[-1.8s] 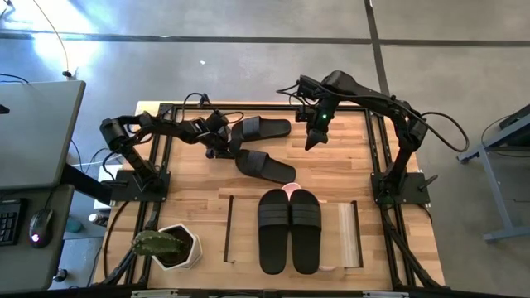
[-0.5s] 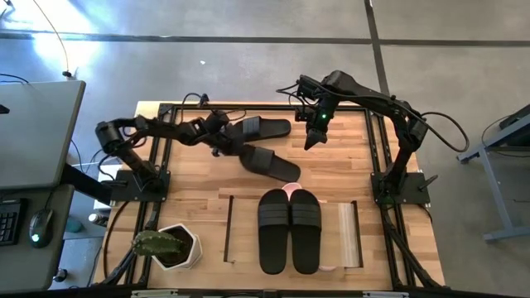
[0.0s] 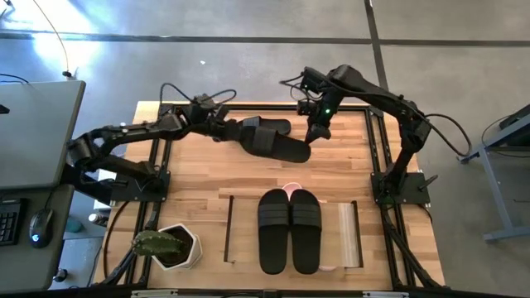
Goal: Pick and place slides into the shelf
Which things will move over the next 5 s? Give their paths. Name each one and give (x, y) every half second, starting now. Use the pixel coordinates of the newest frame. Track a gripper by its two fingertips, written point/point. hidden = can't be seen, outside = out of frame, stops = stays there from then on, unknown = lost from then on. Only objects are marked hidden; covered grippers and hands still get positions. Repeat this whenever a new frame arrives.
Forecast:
small black slide sandal: (275, 145) (252, 143) (234, 157) (237, 176) (243, 186) (244, 198) (246, 214) (248, 220) (246, 226) stops
large black slide sandal: (273, 231) (273, 231) (273, 231) (273, 232) (272, 236) (271, 238) (270, 240) stops
robot's left gripper: (247, 137)/(248, 137) (229, 123)/(230, 123) (226, 130)/(227, 131) (239, 151)/(240, 153) (246, 157)/(246, 158) (246, 173)/(246, 174) (248, 189)/(248, 190) (250, 192)/(250, 193) (246, 200)/(246, 201) (245, 198)/(245, 200) (242, 196)/(243, 198)
robot's right gripper: (305, 144)/(305, 143) (314, 131)/(313, 130) (315, 131)/(314, 131) (315, 131)/(314, 131) (315, 131)/(314, 131) (318, 128)/(318, 128) stops

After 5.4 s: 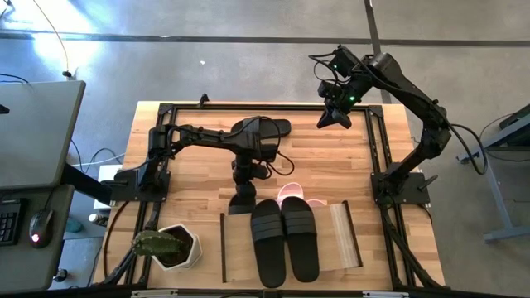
small black slide sandal: (246, 227) (246, 227) (246, 227) (246, 227) (246, 227) (245, 230) (246, 241) stops
robot's left gripper: (241, 193)/(242, 200) (238, 188)/(241, 196) (246, 175)/(251, 183) (241, 174)/(243, 177) (250, 183)/(250, 184) (245, 193)/(245, 193) (241, 203)/(241, 203) (240, 193)/(240, 193) (242, 178)/(242, 178) (230, 150)/(230, 150) (227, 139)/(227, 139)

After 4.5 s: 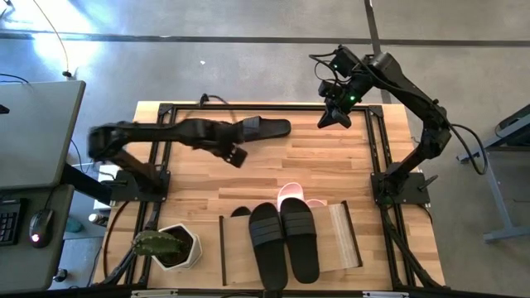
small black slide sandal: (261, 128) (261, 128) (261, 128) (261, 128) (261, 128) (261, 128) (261, 128) (262, 128) (264, 128) (267, 126) (273, 125)
robot's left gripper: (230, 150)/(230, 150) (227, 139)/(227, 139) (225, 141)/(226, 141) (229, 143)/(239, 139) (225, 138)/(236, 132) (228, 137)/(239, 131) (232, 135)/(242, 129) (234, 135)/(242, 131) (237, 134)/(238, 134) (241, 134)/(242, 133) (245, 126)/(246, 126)

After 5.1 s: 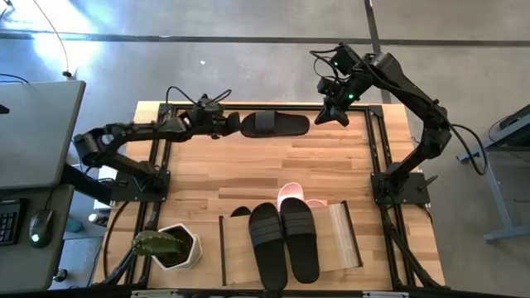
small black slide sandal: (246, 243) (246, 243) (246, 243) (246, 243) (246, 243) (246, 243) (247, 245) (248, 248) (247, 253) stops
small black slide sandal: (274, 124) (259, 131) (237, 146) (238, 171) (250, 188) (251, 192) (253, 199) (255, 206) (260, 214) (262, 215) (262, 219)
robot's left gripper: (245, 126)/(245, 126) (234, 130)/(235, 130) (213, 130)/(213, 130) (222, 149)/(223, 150) (235, 162)/(236, 163) (237, 166)/(237, 166) (242, 176)/(243, 177) (247, 183)/(247, 183) (249, 189)/(249, 190) (250, 184)/(251, 188) (252, 184)/(253, 193)
robot's right gripper: (315, 124)/(315, 123) (327, 119)/(327, 118) (333, 120)/(332, 119) stops

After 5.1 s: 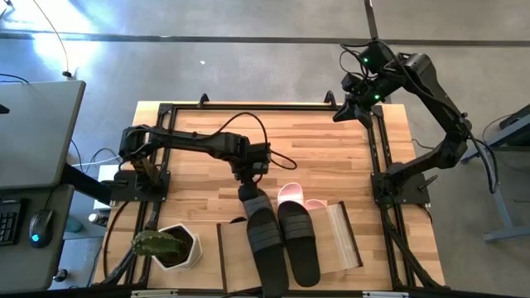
small black slide sandal: (263, 220) (262, 220) (262, 220) (262, 220) (262, 223) (264, 230) (266, 238) stops
robot's left gripper: (251, 183)/(253, 193) (245, 173)/(248, 183) (241, 166)/(244, 169) (248, 177)/(248, 177) (251, 194)/(251, 195) (256, 208)/(257, 208) (258, 217)/(258, 217) (258, 211)/(258, 211) (253, 193)/(253, 193) (240, 183)/(241, 183) (237, 184)/(237, 184)
robot's right gripper: (333, 121)/(333, 120) (334, 121)/(333, 120) (333, 121)/(333, 120) (333, 120)/(333, 119) (333, 120)/(333, 119) (333, 120)/(333, 120) (333, 120)/(333, 120) (333, 120)/(333, 119) (342, 112)/(342, 112) (376, 140)/(376, 140) (354, 152)/(354, 152)

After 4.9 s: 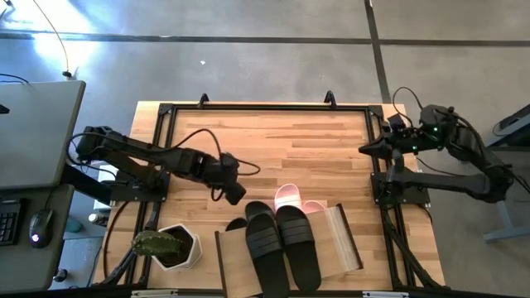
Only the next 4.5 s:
robot's left gripper: (237, 183)/(237, 183) (233, 189)/(233, 189) (236, 182)/(236, 182) (241, 174)/(241, 174) (232, 175)/(232, 175) (236, 174)/(237, 174) stops
robot's right gripper: (356, 151)/(356, 151) (350, 152)/(350, 152) (335, 171)/(335, 171) (320, 161)/(320, 161) (301, 169)/(301, 169) (289, 168)/(289, 168) (288, 185)/(288, 185) (290, 199)/(290, 199) (294, 209)/(294, 209) (291, 204)/(291, 204)

